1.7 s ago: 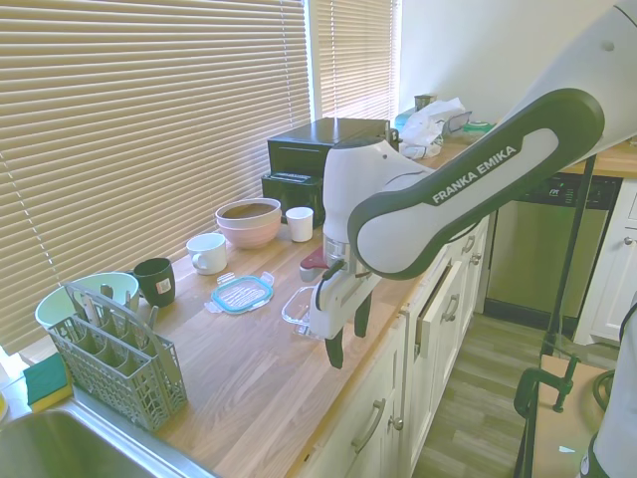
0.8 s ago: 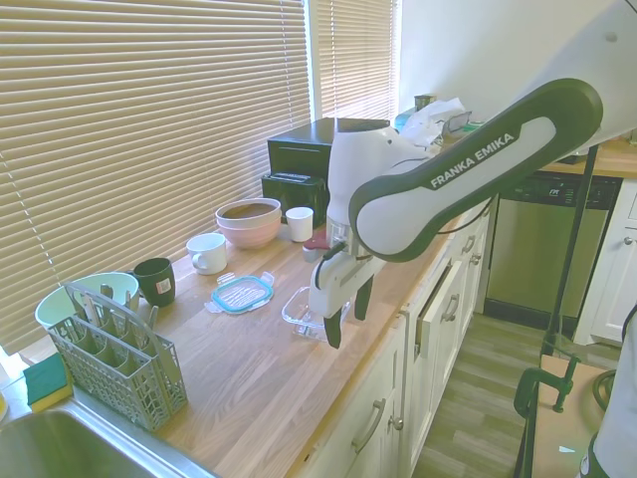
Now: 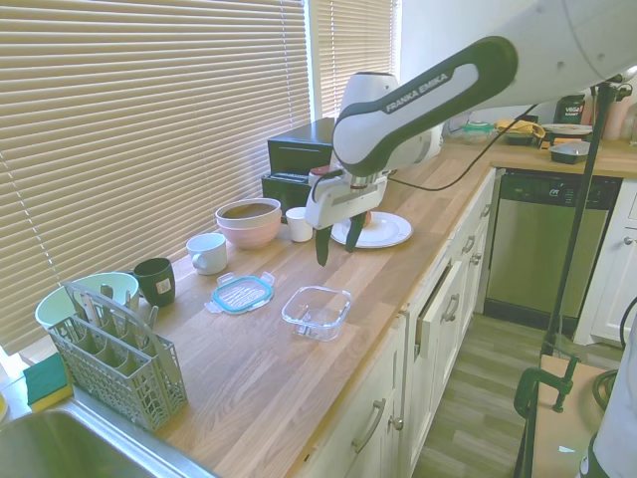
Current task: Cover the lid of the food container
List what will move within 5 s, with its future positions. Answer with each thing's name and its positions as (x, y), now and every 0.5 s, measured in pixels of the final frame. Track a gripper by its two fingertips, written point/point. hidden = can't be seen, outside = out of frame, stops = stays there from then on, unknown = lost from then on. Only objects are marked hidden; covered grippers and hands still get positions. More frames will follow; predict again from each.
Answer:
gripper: (351, 251)/(326, 263) (323, 236)/(299, 244) (301, 246)/(278, 252) (287, 264)/(263, 269) (278, 273)/(254, 278) (276, 281)/(251, 285) (272, 279)/(247, 283) (273, 279)/(247, 282) (272, 280)/(257, 281) (266, 282)/(261, 282) (263, 282)/(263, 282)

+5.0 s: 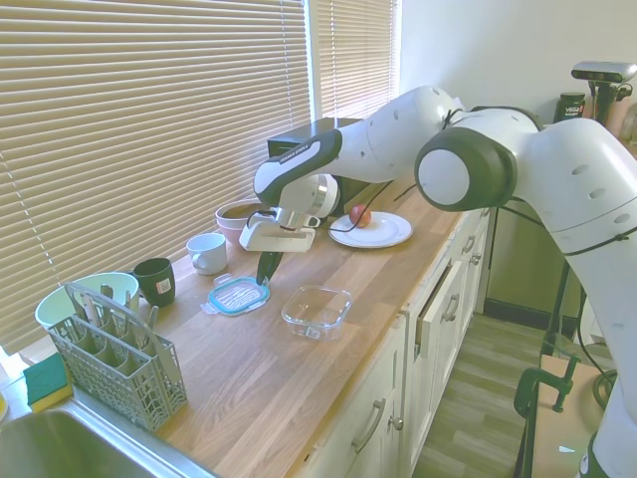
clear lid with teal rim: (239, 296) (260, 280) (283, 266) (306, 253) (328, 239) (317, 252) (321, 261) (328, 264) (321, 272) (317, 287) (315, 297)
gripper: (263, 282)/(263, 282) (283, 261)/(283, 261) (309, 238)/(309, 238) (330, 215)/(330, 215) (328, 211)/(328, 211) (315, 222)/(315, 222) (317, 232)/(317, 232) (324, 235)/(324, 235) (313, 247)/(313, 247) (302, 285)/(302, 285) (294, 307)/(294, 307)

